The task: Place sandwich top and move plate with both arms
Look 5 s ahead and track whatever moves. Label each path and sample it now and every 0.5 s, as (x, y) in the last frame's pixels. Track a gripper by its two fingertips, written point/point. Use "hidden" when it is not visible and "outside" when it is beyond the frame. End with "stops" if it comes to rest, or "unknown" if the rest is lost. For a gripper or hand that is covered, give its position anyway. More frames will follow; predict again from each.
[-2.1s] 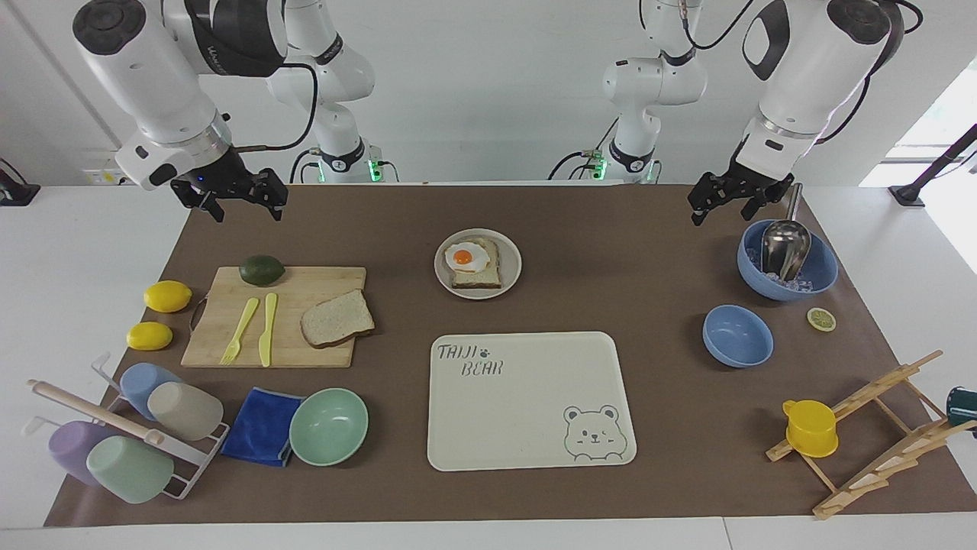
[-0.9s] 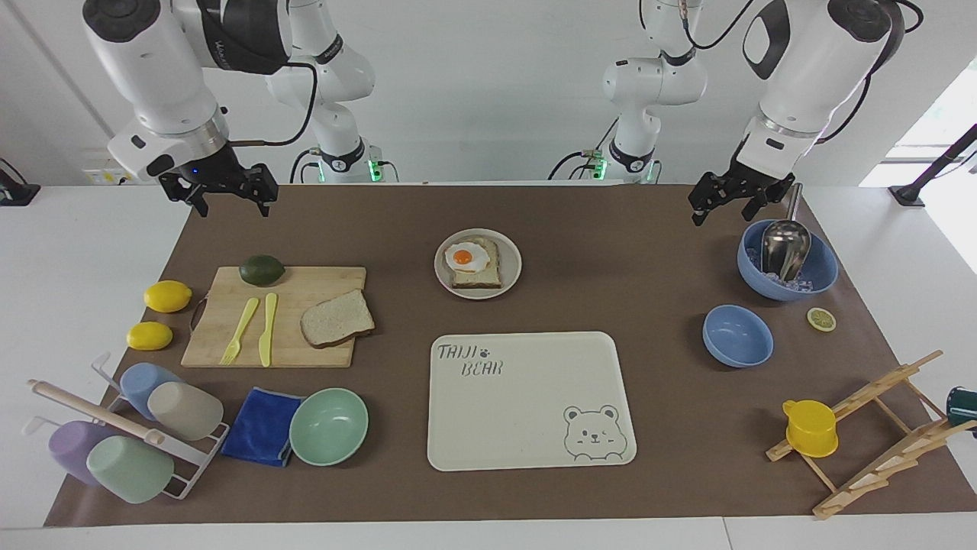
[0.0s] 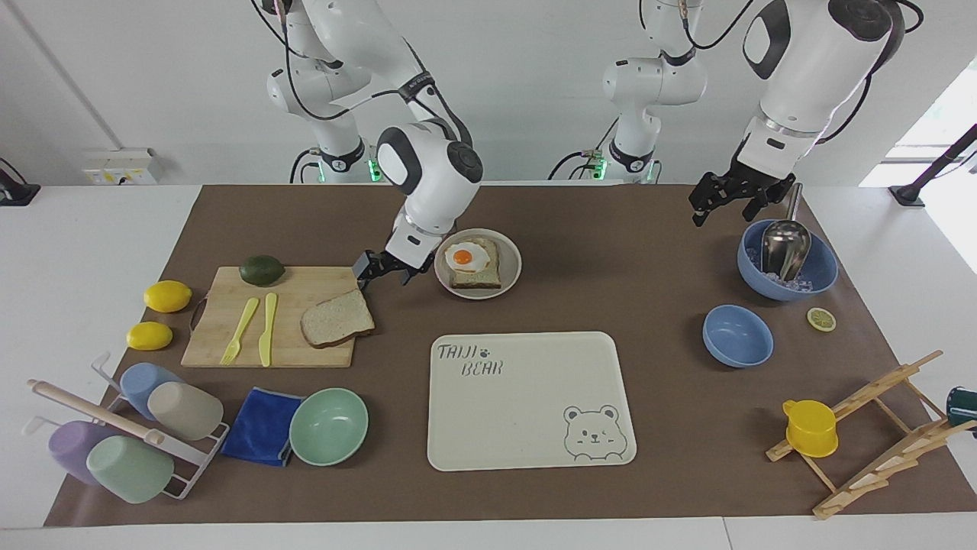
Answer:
plain bread slice: (337, 318) (337, 318) (337, 318) (337, 318) (337, 318) (332, 318) (311, 288) (310, 224) (392, 220) (459, 240) (468, 250)
robot's right gripper: (361, 287)/(399, 283) (355, 301)/(391, 300) (347, 308)/(382, 307) (346, 309)/(374, 308) (348, 310)/(368, 309) (352, 309)/(356, 309) (311, 262)/(315, 262) (336, 183)/(340, 183) (434, 203)/(438, 203) (481, 229)/(484, 229) (477, 240)/(480, 240)

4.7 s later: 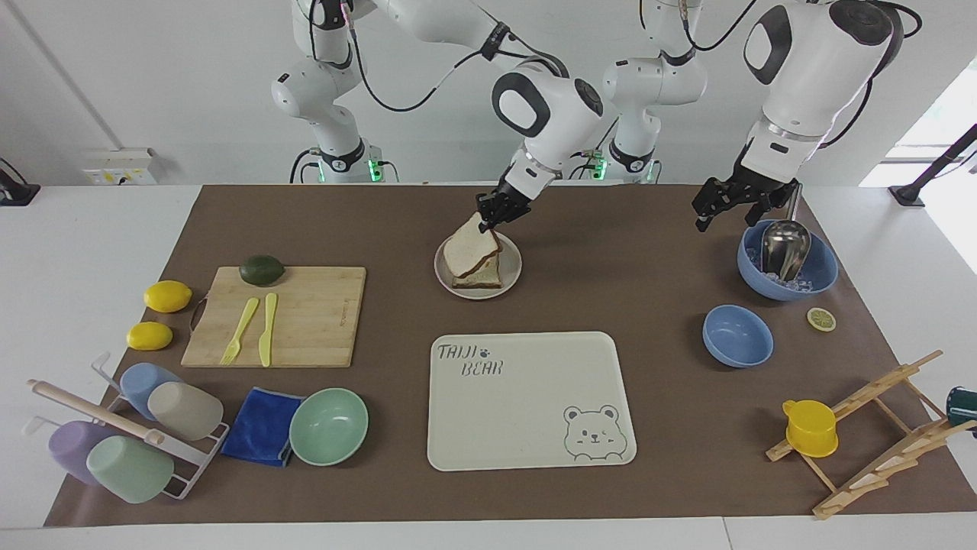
robot's left gripper: (703, 229)/(748, 224) (700, 234)/(745, 228) (697, 239)/(741, 233) (697, 239)/(741, 233) (693, 243)/(736, 237) (632, 255)/(673, 253) (568, 261)/(607, 260) (541, 261)/(578, 262) (521, 255)/(555, 257) (513, 256)/(543, 256) (509, 255)/(534, 254)
robot's right gripper: (478, 238)/(481, 238) (479, 242)/(481, 242) (485, 242)/(489, 242) (486, 236)/(511, 236) (434, 244)/(479, 245) (324, 218)/(375, 219) (219, 189)/(275, 186) (190, 183)/(249, 179) (241, 226)/(295, 224) (245, 216)/(297, 214) (236, 219)/(288, 218)

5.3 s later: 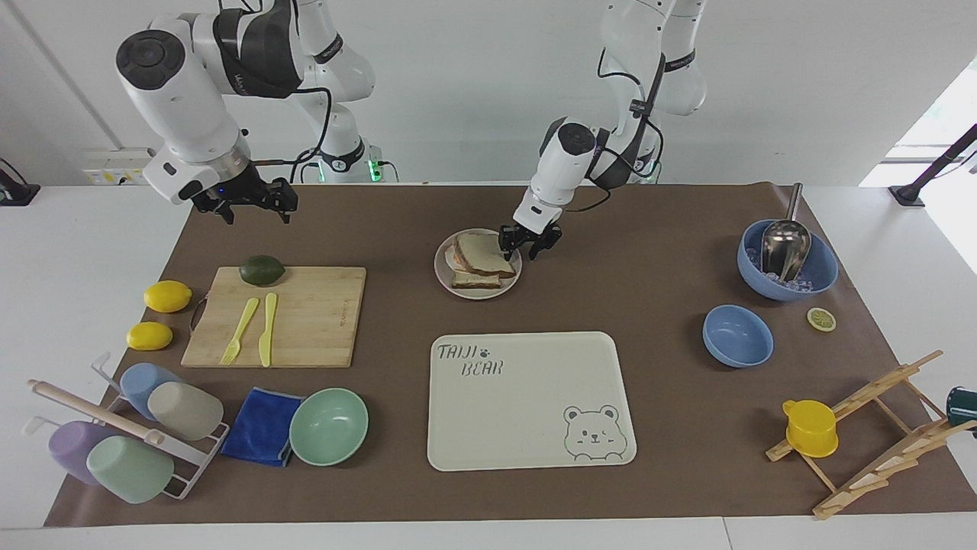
plain bread slice: (484, 254) (485, 252) (482, 254) (481, 255) (483, 256) (486, 257) (491, 262) (500, 273) (520, 301) (530, 336) (527, 360)
round white plate: (478, 264) (478, 264) (478, 264) (478, 264) (480, 265) (482, 267) (487, 273) (498, 284) (517, 312) (526, 347) (524, 369)
bread slice with fried egg: (475, 263) (475, 263) (475, 263) (475, 263) (477, 264) (480, 267) (486, 273) (496, 286) (515, 315) (524, 350) (522, 372)
robot's left gripper: (505, 258)/(528, 257) (507, 260)/(529, 258) (511, 262)/(534, 262) (515, 264)/(532, 264) (517, 264)/(525, 264) (519, 264)/(520, 264) (520, 266)/(521, 266) (536, 274)/(537, 274) (567, 301)/(568, 301) (574, 338)/(576, 338) (571, 362)/(573, 362)
robot's right gripper: (234, 220)/(285, 219) (211, 215)/(264, 216) stops

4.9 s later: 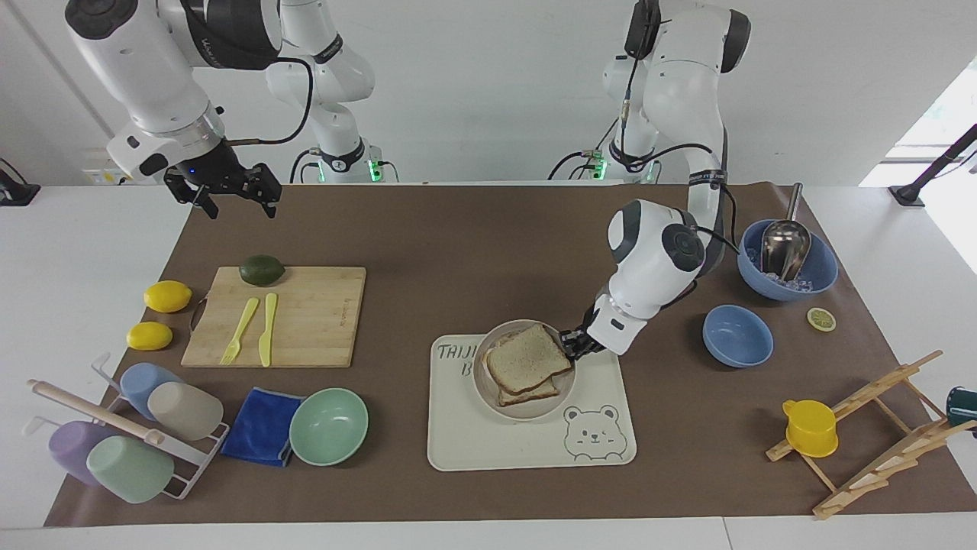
robot's left gripper: (570, 358)/(572, 358) (571, 367)/(572, 367) (571, 371)/(573, 371) (568, 374)/(581, 373) (569, 375)/(602, 374) (599, 367)/(635, 366) (643, 334)/(685, 331) (692, 293)/(738, 291) (717, 228)/(767, 226) (701, 196)/(751, 196) (701, 204)/(751, 203)

